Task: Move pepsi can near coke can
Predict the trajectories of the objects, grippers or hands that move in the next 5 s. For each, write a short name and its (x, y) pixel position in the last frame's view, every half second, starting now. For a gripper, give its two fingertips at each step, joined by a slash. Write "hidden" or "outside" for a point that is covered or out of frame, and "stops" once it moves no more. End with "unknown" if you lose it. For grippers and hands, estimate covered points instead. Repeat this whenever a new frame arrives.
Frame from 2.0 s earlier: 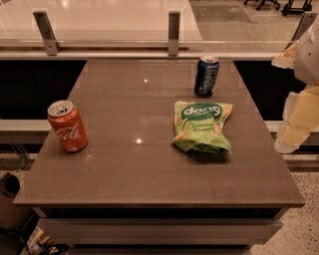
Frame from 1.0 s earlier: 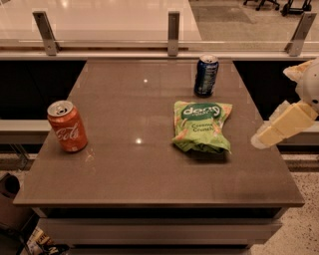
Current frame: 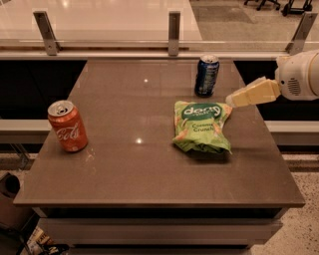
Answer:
blue pepsi can: (206, 76) (206, 76) (206, 76) (206, 76) (206, 76) (206, 76) (206, 76) (200, 77) (198, 77) (197, 77) (196, 73)
robot gripper: (229, 101)/(277, 59) (221, 98)/(268, 58) (210, 94)/(257, 57) (200, 90)/(245, 57) (191, 89)/(235, 59) (187, 88)/(229, 61) (185, 81)/(213, 60) (188, 77)/(202, 64) (189, 76)/(198, 66) (188, 76)/(197, 66) (186, 72)/(196, 61)

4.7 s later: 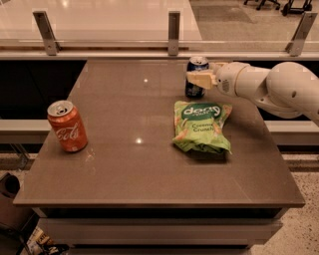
blue pepsi can: (197, 77) (196, 70) (192, 64) (183, 64) (170, 73) (157, 83) (145, 95) (132, 109) (124, 119) (118, 126) (115, 129)
robot gripper: (188, 76)/(197, 66) (186, 68)/(196, 57) (182, 62)/(192, 50) (174, 63)/(184, 50) (160, 73)/(170, 59) (147, 83)/(157, 67) (135, 96)/(145, 79) (121, 112)/(130, 92) (113, 123)/(122, 101) (108, 131)/(116, 108) (105, 134)/(114, 111)

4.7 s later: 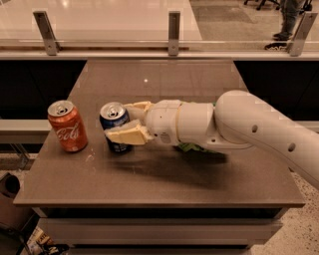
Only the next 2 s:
robot gripper: (106, 133)/(115, 110) (104, 134)/(113, 111) (103, 135)/(112, 113) (101, 141)/(116, 109) (100, 159)/(129, 98)

